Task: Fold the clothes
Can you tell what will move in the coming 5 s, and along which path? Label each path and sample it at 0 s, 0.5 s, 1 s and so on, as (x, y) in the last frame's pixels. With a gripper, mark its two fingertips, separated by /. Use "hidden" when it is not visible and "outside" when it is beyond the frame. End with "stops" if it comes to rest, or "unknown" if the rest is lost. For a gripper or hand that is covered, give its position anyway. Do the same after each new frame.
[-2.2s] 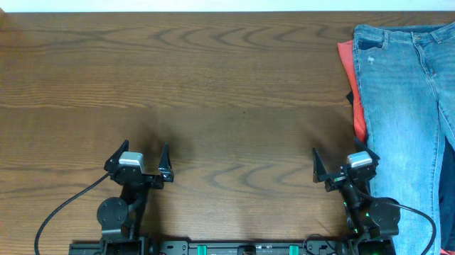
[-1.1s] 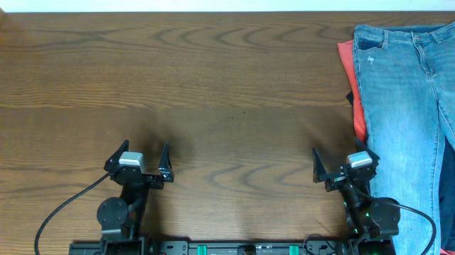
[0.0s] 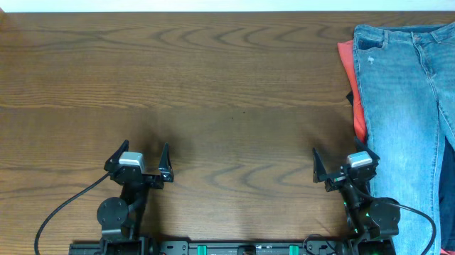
robot's left gripper: (134, 142)/(172, 147) (134, 142)/(172, 147) (134, 142)/(172, 147) (134, 142)/(172, 147) (134, 142)/(172, 147) (134, 142)/(172, 147) (134, 142)/(172, 147) (134, 142)/(172, 147) (136, 141)/(174, 148) (137, 136)/(175, 141) (132, 112)/(170, 109)
robot's right gripper: (315, 149)/(353, 138) (315, 149)/(353, 138) (315, 149)/(353, 138) (315, 149)/(353, 138) (315, 149)/(353, 138) (315, 149)/(353, 138) (315, 149)/(353, 138) (315, 149)/(353, 138) (312, 150)/(349, 139) (313, 155)/(347, 148) (310, 127)/(345, 128)

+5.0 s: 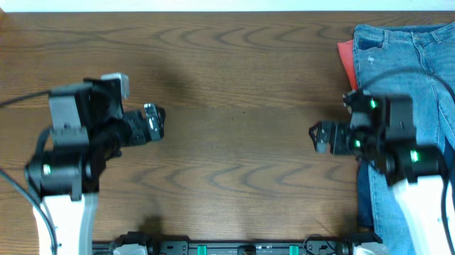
light blue jeans: (412, 138) (412, 138) (412, 138) (412, 138) (412, 138) (412, 138) (415, 138) (410, 138) (369, 133) (365, 131) (365, 131)
navy blue shorts: (411, 154) (411, 154) (411, 154) (411, 154) (411, 154) (411, 154) (410, 154) (406, 151) (386, 140) (382, 135) (382, 135)
robot's left gripper: (132, 112)/(170, 109) (136, 111)/(173, 107) (136, 106)/(174, 101) (136, 106)/(173, 101) (136, 106)/(173, 101) (136, 106)/(173, 101) (136, 105)/(173, 101) (135, 105)/(172, 100) (84, 94)/(133, 86) (106, 90)/(149, 83) (176, 88)/(210, 89)
robot's right gripper: (310, 127)/(345, 128) (298, 118)/(330, 122) (330, 66)/(365, 72) (358, 91)/(377, 99) (358, 93)/(376, 98) (366, 102)/(370, 103) (388, 91)/(388, 91) (405, 59)/(405, 59) (250, 68)/(274, 60) (305, 56)/(338, 59) (390, 40)/(420, 55)

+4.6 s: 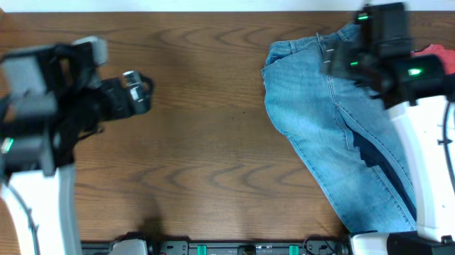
light blue jeans: (365, 131) (365, 131) (365, 131) (365, 131) (365, 131) (365, 131) (366, 131) (372, 132) (379, 132) (310, 152) (293, 157)
robot's left gripper: (122, 85)/(162, 80) (177, 88)/(211, 89) (177, 91)/(210, 93) (177, 91)/(210, 92) (174, 90)/(208, 92) (171, 89)/(206, 91) (156, 91)/(196, 98) (153, 94)/(194, 101) (126, 96)/(170, 94) (48, 103)/(102, 85) (99, 84)/(144, 76)
robot's right gripper: (328, 55)/(360, 61) (388, 46)/(416, 59) (407, 76)/(428, 92) (383, 50)/(406, 61) (381, 51)/(403, 63) (270, 71)/(298, 70) (271, 85)/(274, 85) (317, 67)/(317, 67) (353, 30)/(354, 30) (170, 120)/(188, 101) (256, 66)/(291, 57)

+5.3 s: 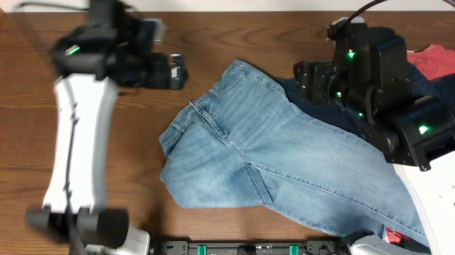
light blue jeans: (293, 157) (293, 157) (289, 155) (254, 137) (166, 122) (166, 122) (166, 122) (148, 126) (116, 133) (108, 135) (108, 135)
robot's left gripper: (160, 71)/(196, 74) (202, 81)/(228, 88) (225, 93)/(226, 93) (132, 41)/(133, 41) (46, 62)/(66, 53) (97, 77)/(114, 69) (192, 91)/(198, 91) (177, 107)/(178, 107) (105, 117)/(106, 117) (128, 83)/(138, 80) (160, 88)/(172, 87)
robot's right gripper: (297, 68)/(334, 66) (305, 74)/(343, 74) (305, 76)/(342, 76) (310, 77)/(348, 77) (318, 80)/(357, 83) (295, 94)/(322, 94) (312, 96)/(339, 99) (325, 88)/(357, 93) (311, 96)/(343, 100) (274, 87)/(299, 87) (270, 98)/(292, 100)

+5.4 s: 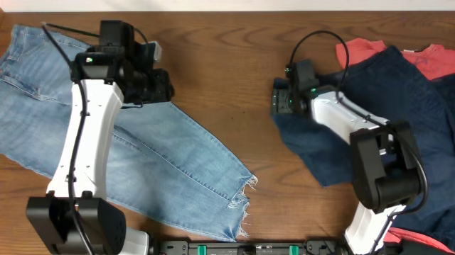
navy blue shorts: (382, 135) (382, 135) (382, 135) (382, 135) (382, 135) (382, 135) (383, 135) (386, 135) (390, 136) stops
robot's left gripper: (164, 91)/(179, 90) (218, 80)/(240, 85) (252, 98)/(271, 102) (255, 94)/(274, 99) (258, 94)/(277, 99) (260, 96)/(279, 101) (256, 104)/(275, 109) (255, 105)/(275, 110) (255, 106)/(275, 110) (254, 108)/(276, 112) (234, 101)/(260, 105)
robot's right gripper: (276, 102)/(299, 103) (358, 52)/(386, 60) (405, 71)/(431, 83) (415, 79)/(440, 90) (425, 80)/(425, 80) (438, 65)/outside (423, 82)/(443, 91) (430, 96)/(430, 96) outside outside (386, 83)/(400, 94)

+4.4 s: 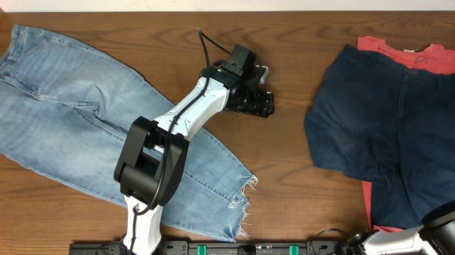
light blue jeans: (108, 135) (108, 135) (108, 135) (108, 135) (108, 135) (108, 135) (108, 135) (110, 132) (135, 123) (169, 113) (169, 113)
navy blue shorts: (392, 137) (392, 137) (393, 137) (396, 139) (401, 142) (405, 145) stops
robot's left gripper: (255, 106)/(275, 110) (244, 110)/(268, 114) (177, 99)/(208, 101) (149, 110)/(180, 106) (129, 111)/(164, 104) (101, 116)/(137, 102) (102, 119)/(138, 106) (102, 119)/(139, 106) (101, 117)/(138, 103) (99, 116)/(138, 102) (90, 115)/(131, 100)
robot's right gripper: outside (414, 79)/(428, 92) (327, 105)/(336, 107) (386, 146)/(391, 149) (422, 104)/(438, 120) (306, 110)/(325, 111) (243, 163)/(259, 155) (235, 184)/(239, 181) (303, 89)/(304, 88) (342, 70)/(376, 78) (261, 130)/(282, 124)

